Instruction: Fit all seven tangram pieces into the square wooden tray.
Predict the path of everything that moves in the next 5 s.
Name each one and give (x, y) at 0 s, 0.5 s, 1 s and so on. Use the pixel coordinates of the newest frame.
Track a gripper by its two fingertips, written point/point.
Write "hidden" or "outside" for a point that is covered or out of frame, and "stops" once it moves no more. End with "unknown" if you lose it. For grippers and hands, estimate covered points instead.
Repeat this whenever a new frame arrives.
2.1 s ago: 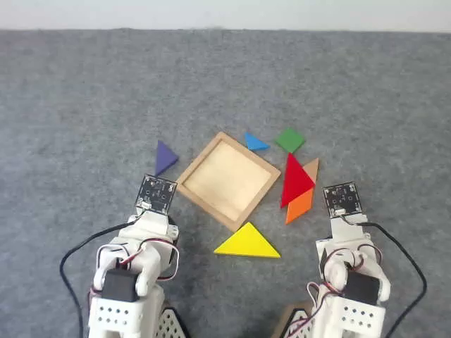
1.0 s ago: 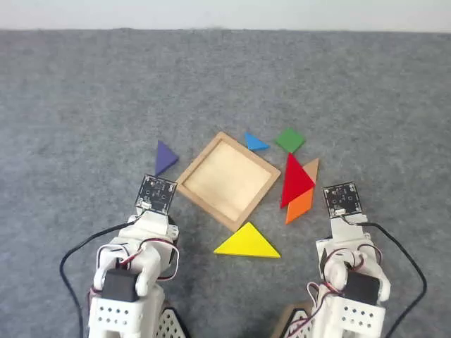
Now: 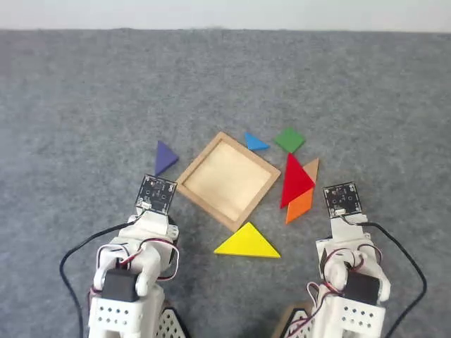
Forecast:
right gripper: (331, 242)/(338, 240) (321, 242)/(328, 240) (318, 246)/(324, 242) (340, 230)/(348, 226) (303, 219)/(309, 208) (269, 226)/(274, 209) (260, 237)/(263, 216) (253, 248)/(254, 223) (252, 259)/(251, 229) (252, 258)/(251, 230) (259, 253)/(259, 228)

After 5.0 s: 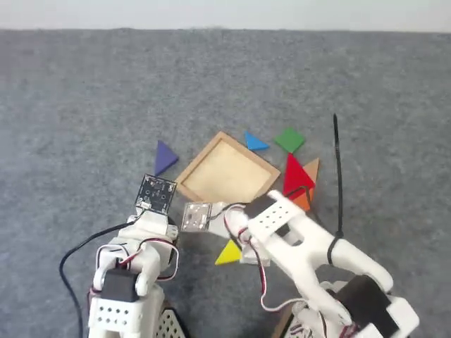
yellow large triangle: (246, 248) (264, 223) (268, 220) (268, 220) (265, 217) (259, 220) (257, 222) (251, 227) (249, 227) (249, 227) (252, 225)
square wooden tray: (228, 181) (228, 181) (228, 181) (228, 181) (226, 180) (221, 180) stops
orange parallelogram: (300, 206) hidden hidden (315, 199) stops
right gripper: (259, 253)/(259, 228) (278, 229)/(284, 209) (280, 224)/(288, 206) (271, 232)/(271, 208) (268, 227)/(268, 204) (264, 230)/(264, 206) (270, 230)/(275, 207) (273, 232)/(281, 209) (268, 236)/(274, 212) (252, 239)/(255, 212) (250, 235)/(251, 210)

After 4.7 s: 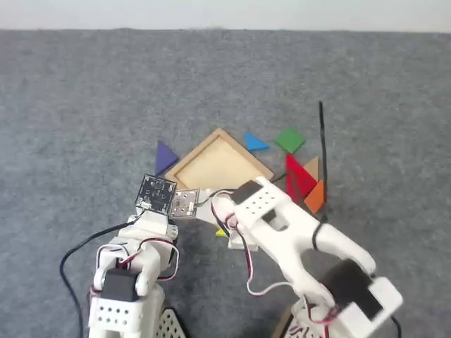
yellow large triangle: (249, 227) (254, 223) (263, 224) (271, 225) (272, 225) (274, 225) (275, 225) (275, 225) (264, 226) (258, 227) (257, 227)
right gripper: (247, 238)/(248, 211) (252, 234)/(253, 209) (256, 227)/(260, 204) (260, 220)/(268, 200) (264, 216)/(275, 197) (264, 226)/(277, 207) (264, 234)/(276, 213) (264, 236)/(276, 215) (262, 237)/(273, 215) (262, 238)/(269, 215) (263, 238)/(265, 214)

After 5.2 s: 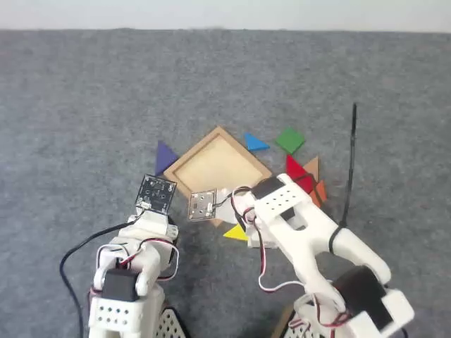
yellow large triangle: (257, 227) (254, 229) (256, 224) (255, 206) (241, 170) (217, 170) (208, 174) (211, 171) (213, 170) (213, 170) (209, 172)
right gripper: (264, 237)/(264, 214) (259, 239)/(257, 216) (258, 232)/(263, 211) (251, 214)/(262, 196) (234, 181)/(248, 166) (209, 178)/(224, 163) (200, 181)/(214, 165) (205, 177)/(220, 162) (212, 171)/(227, 158) (225, 158)/(237, 150) (226, 160)/(233, 154)

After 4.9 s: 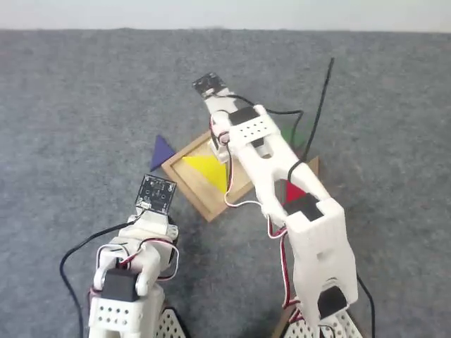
yellow large triangle: (211, 170) (197, 182) (184, 192) (191, 193) (216, 201) (227, 205) (209, 206) (222, 207) (227, 208) (217, 214) (217, 214)
square wooden tray: (214, 173) (203, 183) (193, 193) (199, 194) (226, 200) (237, 202) (221, 206) (231, 205) (237, 204) stops
right gripper: (228, 157)/(236, 151) (215, 172)/(221, 166) (209, 183)/(215, 177) (233, 180)/(239, 174) (257, 187)/(264, 182) (254, 199)/(261, 194) (236, 211)/(242, 204) (246, 208)/(253, 202) (249, 209)/(255, 203) (244, 212)/(250, 206) (282, 189)/(295, 184)

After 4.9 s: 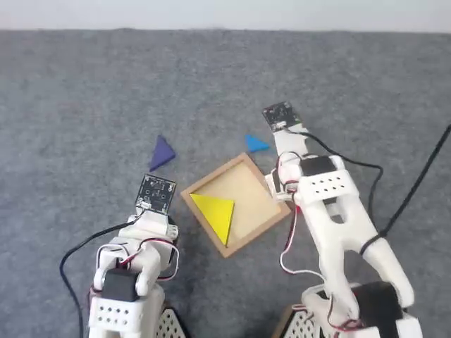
red large triangle: (301, 183) (301, 183) (301, 183) (302, 183) (308, 181) (316, 179) (324, 177) (329, 175) (334, 175) (338, 174) (344, 174)
orange parallelogram: hidden (315, 199) (313, 200) (312, 202) (315, 205) (319, 208) (323, 211) stops
right gripper: (282, 189)/(292, 184) (285, 190)/(306, 183) (287, 190)/(309, 183) (290, 189)/(313, 184) (296, 186)/(319, 182) (303, 182)/(326, 179) (311, 178)/(333, 176) (316, 176)/(338, 176) (322, 175)/(343, 177) (327, 175)/(348, 177) (335, 175)/(355, 176)

